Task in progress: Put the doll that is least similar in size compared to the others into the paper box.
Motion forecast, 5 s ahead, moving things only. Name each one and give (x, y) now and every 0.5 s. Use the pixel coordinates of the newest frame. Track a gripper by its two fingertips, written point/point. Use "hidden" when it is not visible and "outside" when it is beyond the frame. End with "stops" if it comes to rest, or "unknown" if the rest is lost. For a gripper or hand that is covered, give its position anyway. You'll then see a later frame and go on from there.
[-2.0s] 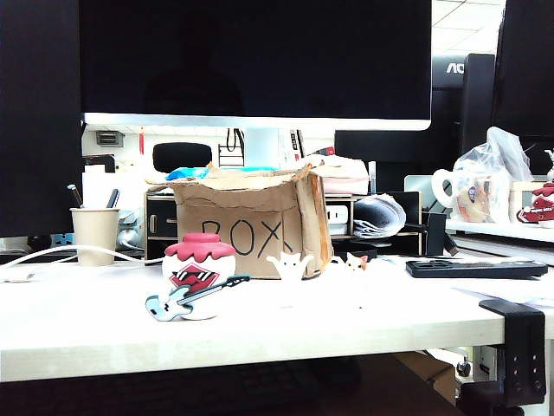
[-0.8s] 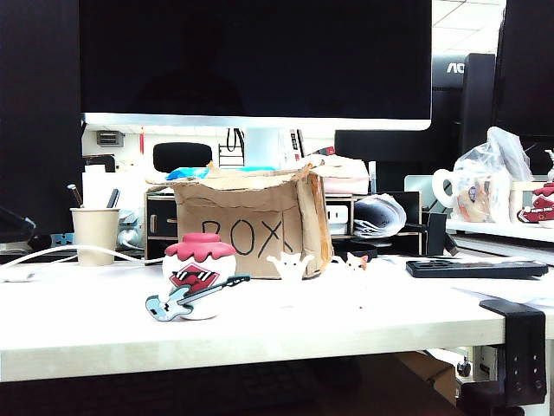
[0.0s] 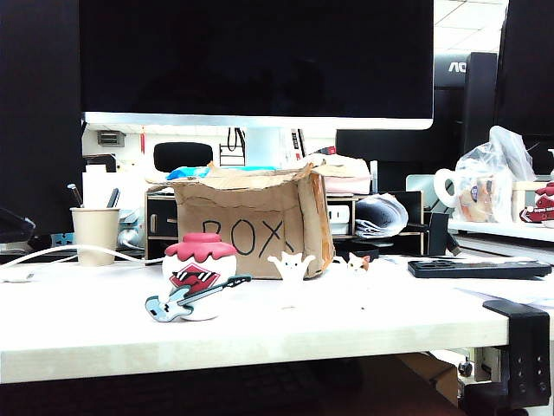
robot's right gripper: outside (256, 5)/(257, 6) (167, 187)/(225, 191) (159, 219)/(216, 212) (158, 256)/(216, 243) (159, 263)/(217, 248) (160, 263)/(218, 248) (164, 263)/(223, 248) (165, 255)/(224, 243) (167, 246)/(225, 232) (166, 244)/(225, 229)

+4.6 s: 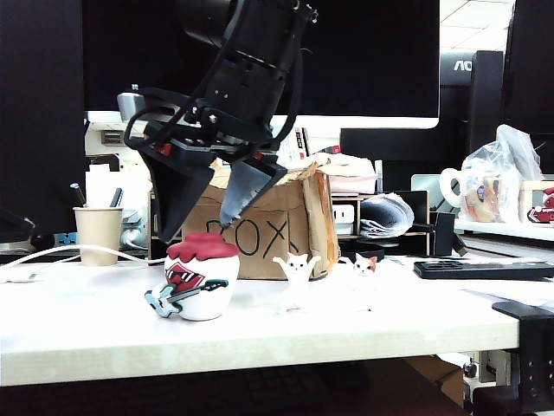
pink and white jar-shaped doll with guitar: (198, 277) (198, 277) (198, 277) (198, 277) (198, 277) (198, 277) (197, 274) (202, 198) (199, 106) (237, 113) (262, 130)
robot's right gripper: (164, 243)/(223, 230) (166, 245)/(225, 231) (163, 269)/(224, 253) (162, 285)/(224, 267) (163, 287)/(225, 268) (167, 287)/(225, 269) (174, 284)/(220, 270) (176, 202)/(222, 198) (174, 99)/(220, 104) (244, 87)/(281, 88) (244, 139)/(278, 138)

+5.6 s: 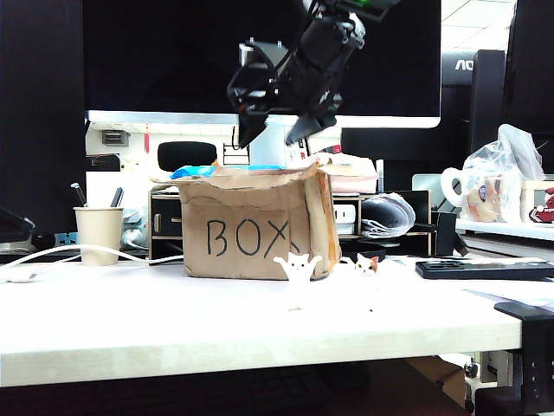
robot's left gripper: (29, 227)/(29, 227) (29, 227)/(29, 227) (25, 227)/(25, 227) outside outside outside stops
robot's right gripper: (239, 146)/(284, 144) (264, 117)/(266, 117) (331, 59)/(332, 59) outside outside outside outside outside outside stops

